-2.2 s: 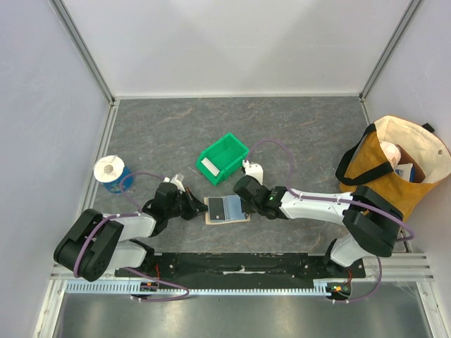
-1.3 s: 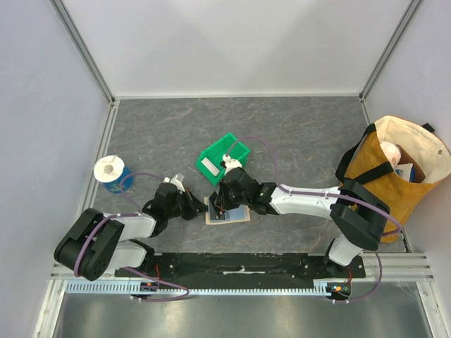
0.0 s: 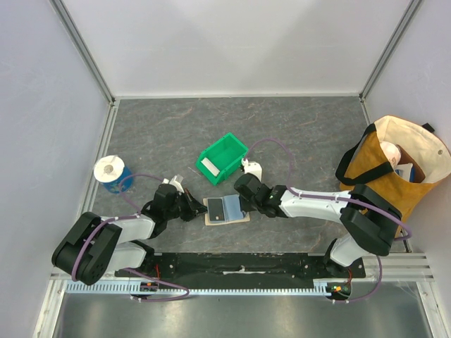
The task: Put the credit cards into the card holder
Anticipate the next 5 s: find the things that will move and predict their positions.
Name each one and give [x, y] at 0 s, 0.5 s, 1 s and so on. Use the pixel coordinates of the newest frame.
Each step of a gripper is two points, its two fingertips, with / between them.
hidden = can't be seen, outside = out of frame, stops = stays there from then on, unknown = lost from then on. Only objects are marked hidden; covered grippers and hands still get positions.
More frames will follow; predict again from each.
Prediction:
black credit card: [216, 209] [215, 210] [215, 211] [223, 209] [230, 207] stops
robot's right gripper: [242, 203]/[242, 203] [230, 201]/[230, 201] [241, 197]/[241, 197] [232, 201]/[232, 201] [230, 206]/[230, 206] [227, 206]/[227, 206] [228, 206]/[228, 206] stops

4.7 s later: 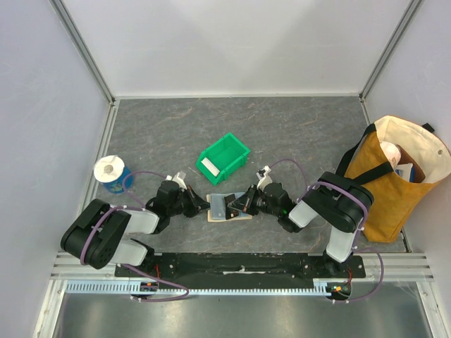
black credit card: [231, 206] [231, 204] [230, 204] [231, 204] [232, 204] [231, 204] [231, 204] [232, 204] [230, 205] [226, 205] [221, 206]
robot's right gripper: [229, 206]/[229, 206] [229, 203]/[229, 203] [228, 204]/[228, 204] [227, 204]/[229, 205] [228, 202]/[233, 204] [223, 202]/[231, 202] [220, 201]/[231, 202] [223, 201]/[235, 201] [225, 202]/[235, 202] [219, 206]/[229, 205] [219, 210]/[226, 209]

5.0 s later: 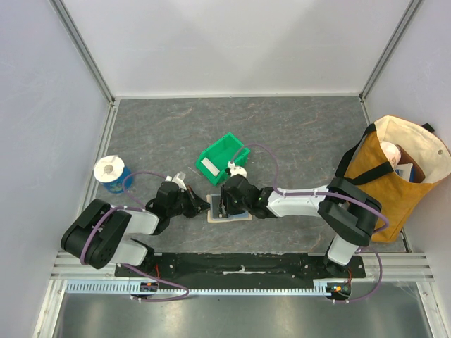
robot's right gripper: [219, 210]/[226, 209] [226, 199]/[238, 198] [234, 201]/[245, 200] [214, 159]/[226, 156] [206, 166]/[218, 160] [202, 170]/[214, 164] [202, 170]/[212, 165] [204, 169]/[211, 165] [206, 166]/[209, 164] [209, 164]/[210, 163] [206, 164]/[216, 160]

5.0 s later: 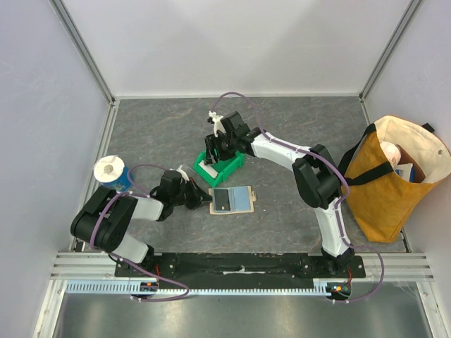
tan card holder with blue sleeves: [232, 200] [232, 200] [232, 199] [232, 199] [232, 199] [232, 199] [231, 199] [230, 198] [229, 197] [228, 195] [229, 191]
green plastic bin: [219, 162] [218, 163] [218, 163] [217, 164] [217, 164] [217, 164] [215, 165] [214, 164] [221, 163] [232, 160] [238, 156]
white-edged stack of cards: [208, 169] [208, 170] [207, 170] [206, 171] [206, 171] [206, 171] [205, 172] [205, 171] [211, 168] [222, 165] hidden
black credit card: [222, 200] [222, 199] [222, 199] [222, 199] [222, 199] [222, 199] [221, 199] [220, 198] [219, 196] [218, 195] [219, 190]
robot's left gripper: [213, 199]/[213, 199] [213, 198]/[213, 198] [213, 198]/[213, 198] [213, 198]/[213, 198] [213, 198]/[213, 198] [213, 198]/[213, 198] [213, 198]/[213, 198] [213, 198]/[213, 198] [209, 196]/[209, 196] [209, 195]/[209, 195] [211, 189]/[211, 189]
robot's right gripper: [206, 164]/[216, 160] [202, 170]/[213, 165] [204, 172]/[210, 169] [203, 170]/[209, 167] [204, 169]/[206, 168] [201, 171]/[211, 166] [201, 174]/[210, 169] [202, 173]/[206, 171] [205, 167]/[218, 161] [226, 164]/[240, 160] [223, 164]/[234, 161]

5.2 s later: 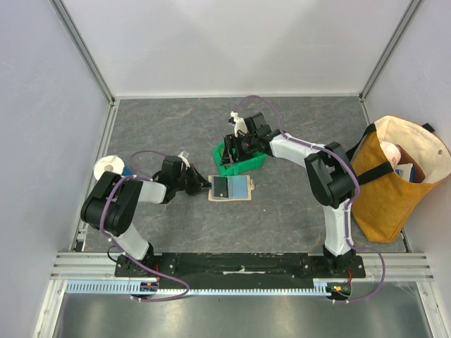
tan card holder with blue sleeves: [230, 188] [230, 188] [230, 188] [230, 188] [230, 188] [230, 188] [231, 188] [231, 187] [230, 195] [230, 204] [230, 205]
green plastic bin: [239, 154] [237, 155] [235, 155] [235, 155] [235, 155] [232, 155] stops
black credit card: [221, 187] [221, 187] [221, 187] [221, 187] [221, 187] [221, 187] [221, 187] [221, 187] [221, 195] [220, 203] [220, 204]
black credit card: hidden hidden hidden hidden hidden hidden [222, 154] [222, 151] [236, 164] [251, 177] hidden
robot's left gripper: [213, 186]/[213, 186] [213, 186]/[213, 186] [213, 186]/[213, 186] [213, 186]/[213, 186] [213, 186]/[213, 186] [213, 186]/[213, 186] [214, 186]/[214, 186] [214, 186]/[214, 186] [213, 193]/[213, 193] [212, 202]/[212, 202] [212, 205]/[212, 205]
robot's right gripper: [221, 164]/[231, 161] [214, 166]/[227, 161] [212, 159]/[226, 155] [212, 163]/[226, 159] [213, 164]/[226, 161] [215, 161]/[223, 158] [220, 159]/[222, 158] [223, 151]/[223, 151] [234, 146]/[234, 146] [252, 179]/[252, 179] [249, 195]/[249, 195]

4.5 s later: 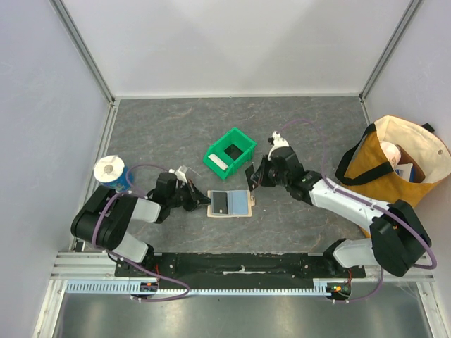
robot's right gripper: [252, 177]/[252, 177] [249, 195]/[249, 195] [251, 199]/[251, 199] [243, 199]/[243, 199] [237, 201]/[237, 201] [243, 193]/[243, 193] [249, 195]/[249, 195] [245, 196]/[245, 196] [240, 198]/[240, 198] [224, 196]/[224, 196] [226, 191]/[226, 191]

